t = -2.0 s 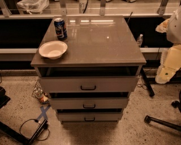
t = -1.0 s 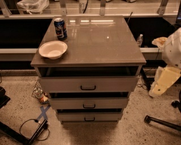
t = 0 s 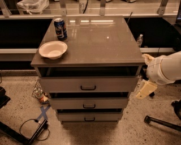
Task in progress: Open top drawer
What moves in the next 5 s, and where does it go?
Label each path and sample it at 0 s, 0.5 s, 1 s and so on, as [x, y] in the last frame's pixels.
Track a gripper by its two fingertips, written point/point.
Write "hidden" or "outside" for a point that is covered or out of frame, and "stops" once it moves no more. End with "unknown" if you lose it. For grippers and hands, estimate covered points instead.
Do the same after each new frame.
grey top drawer: [89, 80] [89, 80] [89, 80] [89, 80] [89, 80] [89, 80] [89, 80] [89, 82] [89, 83] stops
robot gripper: [142, 56]/[138, 97] [132, 62]/[129, 103] [121, 68]/[120, 108] [116, 71]/[117, 109] [114, 72]/[115, 106] [113, 73]/[114, 104] [113, 74]/[113, 101] [113, 77]/[113, 95] [114, 80]/[114, 89] [114, 81]/[114, 89] [114, 82]/[114, 90]

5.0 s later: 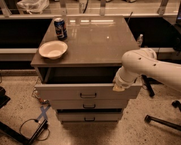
grey top drawer: [89, 85] [88, 85] [88, 88] [88, 89] [88, 91] [88, 92] [88, 92] [88, 92] [88, 92] [88, 93] [88, 94]
robot gripper: [114, 82]/[114, 90] [114, 83]/[114, 91] [115, 89]/[116, 96] [116, 92]/[117, 99] [119, 95]/[120, 101] [119, 97]/[120, 101] [119, 93]/[121, 96] [121, 84]/[122, 87] [119, 84]/[121, 86] [117, 90]/[119, 93] [116, 97]/[118, 100]

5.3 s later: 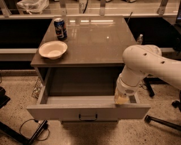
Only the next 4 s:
grey top drawer: [88, 95] [88, 95] [88, 95] [88, 95] [88, 95] [88, 99] [88, 101] stops
robot gripper: [115, 101]/[117, 104] [115, 98]/[117, 101] [116, 95]/[118, 97] [116, 93]/[118, 96] [116, 99]/[118, 102] [114, 107]/[116, 110] [114, 111]/[116, 114] [113, 110]/[116, 115] [113, 109]/[115, 115]

